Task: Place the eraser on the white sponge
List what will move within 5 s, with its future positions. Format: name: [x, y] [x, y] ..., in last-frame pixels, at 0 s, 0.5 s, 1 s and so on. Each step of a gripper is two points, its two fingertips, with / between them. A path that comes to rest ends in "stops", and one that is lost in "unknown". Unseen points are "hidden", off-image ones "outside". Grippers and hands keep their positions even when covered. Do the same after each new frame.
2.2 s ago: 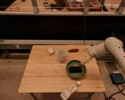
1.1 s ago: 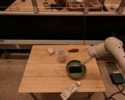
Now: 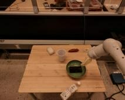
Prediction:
black eraser: [76, 69] [76, 69] [76, 70] [76, 70] [75, 71] [79, 64] [83, 53] [75, 45] [66, 40] [63, 39] [58, 36]
robot's right gripper: [83, 52]/[82, 65] [82, 58]/[82, 71] [78, 62]/[79, 75] [76, 65]/[77, 77] [75, 68]/[76, 75] [77, 68]/[77, 69] [83, 54]/[83, 54] [75, 45]/[75, 46] [66, 41]/[66, 42] [65, 41]/[65, 41] [58, 37]/[58, 38]

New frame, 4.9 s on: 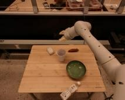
black eraser: [60, 37] [54, 36] [54, 36] [51, 39] [51, 40] [51, 40] [49, 40] [50, 42] [49, 46] [50, 48] [50, 49]
robot's right gripper: [60, 38]/[60, 39] [56, 37]/[56, 38] [56, 37]/[56, 38] [52, 40]/[52, 41] [51, 41]/[52, 42] [51, 41]/[51, 42] [50, 41]/[50, 42] [51, 43]/[51, 44] [49, 47]/[49, 47] [51, 48]/[51, 49] [50, 47]/[50, 53]

